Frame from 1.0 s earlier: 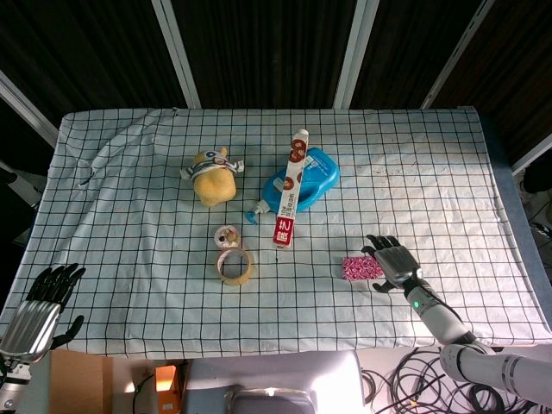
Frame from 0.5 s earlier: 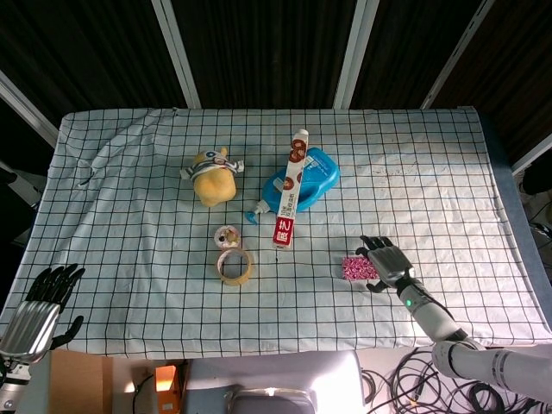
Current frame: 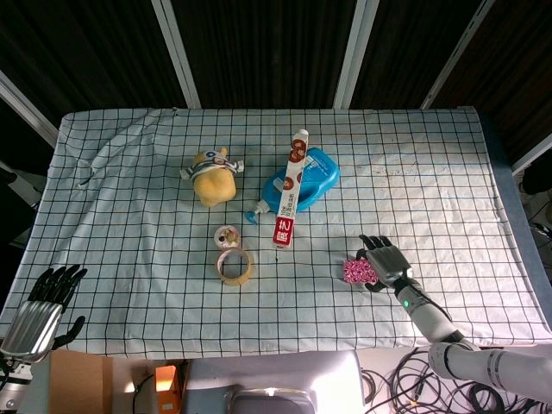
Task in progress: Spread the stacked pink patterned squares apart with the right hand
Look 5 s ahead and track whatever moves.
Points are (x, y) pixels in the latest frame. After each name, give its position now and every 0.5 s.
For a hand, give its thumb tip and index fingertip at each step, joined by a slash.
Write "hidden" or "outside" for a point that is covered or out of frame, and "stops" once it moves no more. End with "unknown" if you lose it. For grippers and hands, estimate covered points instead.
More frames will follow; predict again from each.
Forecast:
pink patterned square: (362, 271) (362, 271) (356, 281) (342, 307) (339, 312) stops
pink patterned square: hidden hidden hidden (364, 271) (364, 271) (364, 271) (363, 273) (364, 273) (374, 293) (381, 302) (382, 302)
right robot hand: (367, 285)/(358, 257) (365, 284)/(358, 258) (361, 294)/(352, 267) (352, 319)/(338, 293) (359, 309)/(341, 269) (373, 290)/(360, 252) (369, 288)/(360, 260) (369, 286)/(361, 260) (382, 306)/(371, 279) (392, 315)/(376, 282) (412, 313)/(397, 265)

